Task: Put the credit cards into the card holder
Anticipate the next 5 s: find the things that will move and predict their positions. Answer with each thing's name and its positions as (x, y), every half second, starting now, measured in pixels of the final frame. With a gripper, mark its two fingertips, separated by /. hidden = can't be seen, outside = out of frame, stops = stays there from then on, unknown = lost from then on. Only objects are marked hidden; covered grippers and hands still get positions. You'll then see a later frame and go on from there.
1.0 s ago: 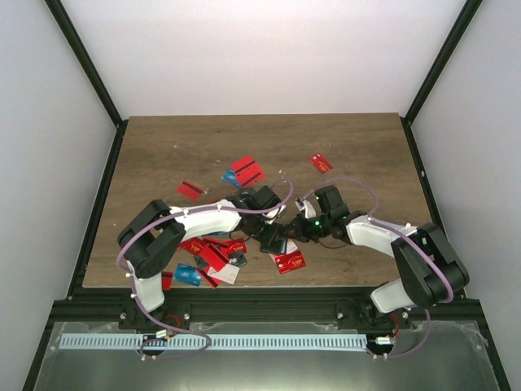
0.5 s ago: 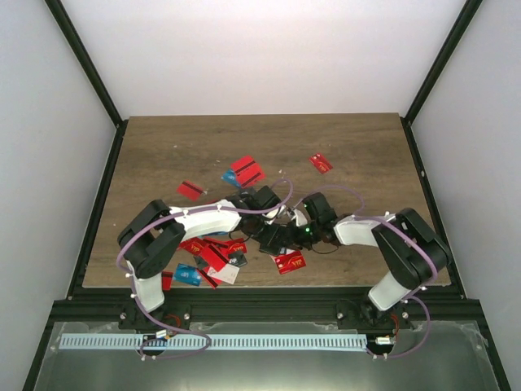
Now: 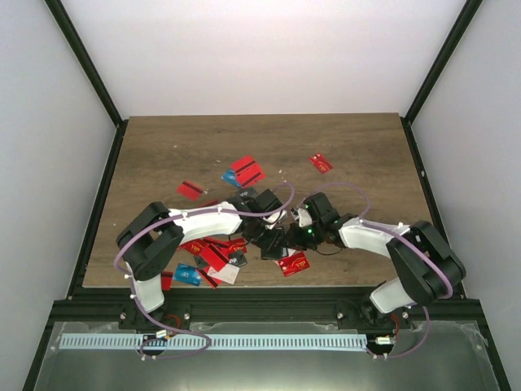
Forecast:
robot's left gripper: (270, 246)/(272, 247) (263, 247)/(271, 251) (258, 238)/(266, 241) (253, 248)/(257, 249) (257, 249)/(261, 250) stops
robot's right gripper: (280, 244)/(280, 244) (282, 230)/(282, 230) (281, 233)/(284, 233) (275, 242)/(277, 242) (272, 244)/(274, 245) (268, 244)/(270, 244) (271, 236)/(274, 236) (272, 239)/(274, 239) (269, 240)/(272, 240) stops

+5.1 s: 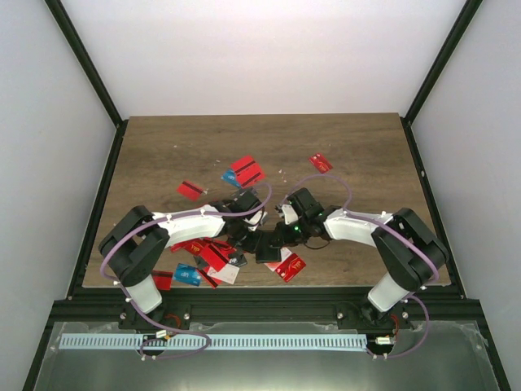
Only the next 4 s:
black card holder: (268, 246) (267, 247) (267, 255) (259, 266) (257, 268) (271, 276) stops
red VIP card: (291, 267) (291, 267) (295, 279) (295, 283) (295, 284) (302, 287) stops
white and red card: (278, 258) (278, 258) (274, 268) (260, 278) (256, 280) (271, 288) (271, 288) (267, 287) (263, 285)
robot's left gripper: (258, 249)/(260, 250) (257, 250)/(259, 250) (257, 251)/(259, 252) (262, 247)/(264, 247) (261, 232)/(263, 233) (254, 249)/(256, 250) (269, 266)/(271, 267) stops
robot's right gripper: (269, 243)/(272, 243) (267, 243)/(267, 243) (270, 253)/(270, 253) (266, 265)/(266, 265) (262, 264)/(262, 264) (277, 270)/(277, 270) (276, 269)/(276, 269) (277, 274)/(277, 274) (275, 276)/(275, 276)

